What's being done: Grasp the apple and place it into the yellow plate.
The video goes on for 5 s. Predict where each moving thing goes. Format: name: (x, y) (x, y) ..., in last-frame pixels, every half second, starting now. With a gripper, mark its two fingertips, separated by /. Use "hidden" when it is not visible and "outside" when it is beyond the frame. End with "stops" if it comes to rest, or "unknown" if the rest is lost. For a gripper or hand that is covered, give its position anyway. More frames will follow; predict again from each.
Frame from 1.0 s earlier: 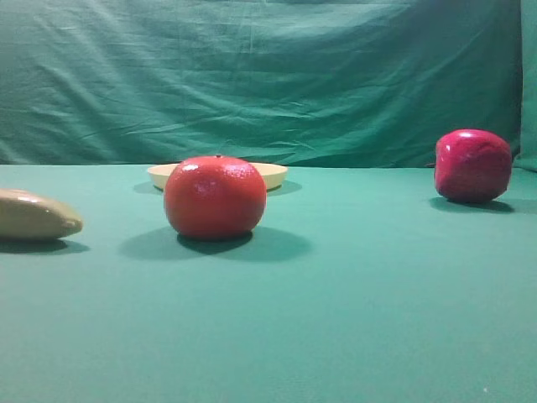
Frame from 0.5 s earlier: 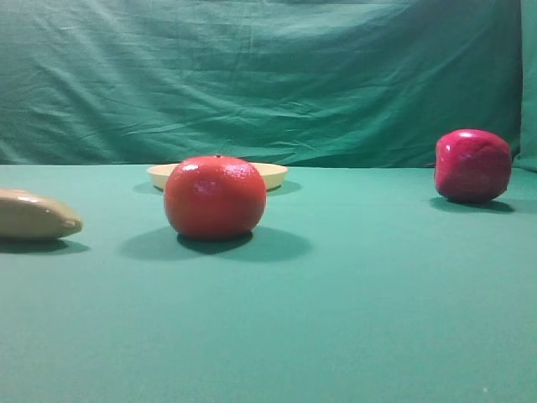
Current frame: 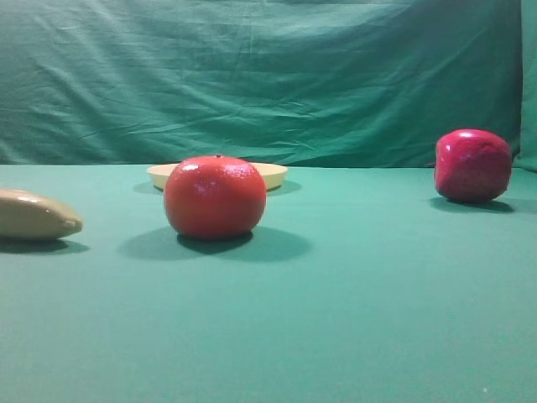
red apple: (473, 165) (473, 165) (473, 165) (473, 165) (473, 165) (473, 165) (473, 165) (473, 165) (469, 161) (429, 134) (301, 100)
black robot gripper: outside outside outside outside outside outside outside (429, 125)/(503, 126) (421, 171)/(503, 161) (391, 146)/(460, 130) (266, 110)/(326, 107)

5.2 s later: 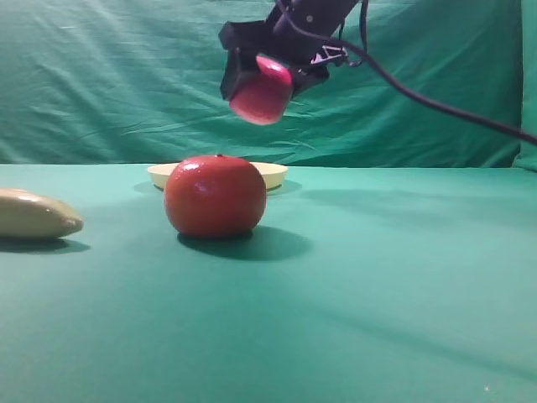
red apple: (260, 90) (232, 135) (214, 150) (208, 151) stops
black robot gripper: (227, 98)/(284, 100) (206, 133)/(268, 131) (216, 92)/(269, 92) outside outside outside outside outside outside outside outside

